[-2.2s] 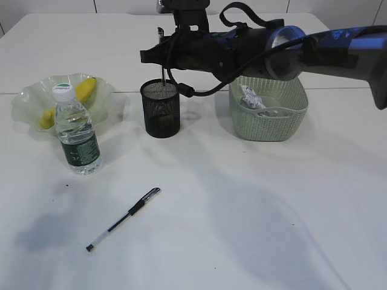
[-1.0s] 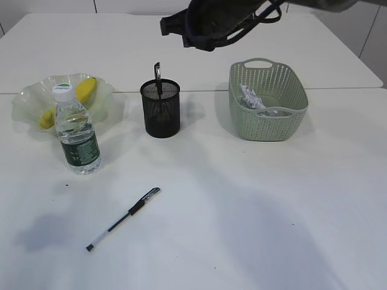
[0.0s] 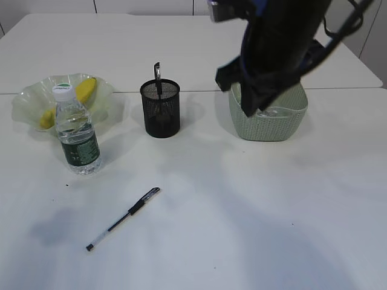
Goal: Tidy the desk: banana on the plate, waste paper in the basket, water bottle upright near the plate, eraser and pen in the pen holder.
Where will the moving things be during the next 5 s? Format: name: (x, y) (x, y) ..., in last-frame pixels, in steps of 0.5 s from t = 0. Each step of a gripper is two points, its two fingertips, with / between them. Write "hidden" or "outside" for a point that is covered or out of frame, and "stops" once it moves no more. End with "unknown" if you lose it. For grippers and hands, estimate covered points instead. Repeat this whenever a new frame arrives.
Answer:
robot's left gripper: outside outside outside (103, 126)/(125, 137) (142, 146)/(160, 155) (139, 184)/(155, 194) (144, 193)/(160, 203) (148, 189)/(164, 198) (149, 188)/(165, 197) (149, 194)/(164, 203) (150, 202)/(156, 206)
robot's right gripper: (247, 107)/(257, 104) (300, 219)/(311, 214) (338, 214)/(350, 207) (346, 222)/(357, 215) (350, 225)/(361, 218) stops

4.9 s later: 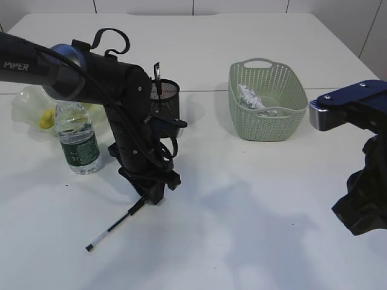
black gel pen: (123, 219) (125, 211) (133, 163) (145, 95) (159, 52) (164, 59) (166, 71) (166, 85) (166, 93) (166, 96) (166, 97)
robot's left gripper: (149, 199)/(160, 206) (151, 205)/(154, 207) (162, 139)/(165, 141) (165, 67)/(168, 67) (169, 14)/(172, 14) (172, 23)/(175, 23) (174, 40)/(177, 40) (175, 54)/(178, 55) (175, 64)/(179, 64) (172, 67)/(183, 67) (170, 63)/(181, 64)
robot's right gripper: (350, 226)/(362, 219) (351, 226)/(362, 219) (351, 226)/(362, 219) (351, 226)/(362, 219) (351, 226)/(362, 219) (351, 226)/(362, 219) (351, 226)/(362, 219) (351, 226)/(362, 219) (351, 226)/(362, 219) (351, 226)/(362, 219) (343, 217)/(354, 210)

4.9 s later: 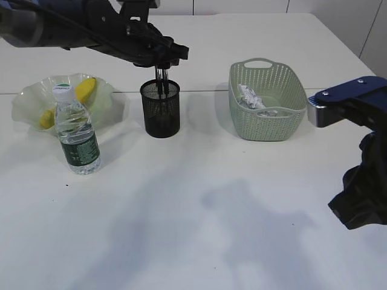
robot's left gripper: (171, 61)/(182, 62) (131, 64)/(142, 64) (56, 42)/(70, 41) (6, 79)/(22, 78) outside outside stops
robot's right gripper: (346, 221)/(357, 214) (324, 196)/(335, 190) (358, 161)/(371, 158) (371, 151)/(383, 150) (358, 142)/(370, 142) outside outside outside stops

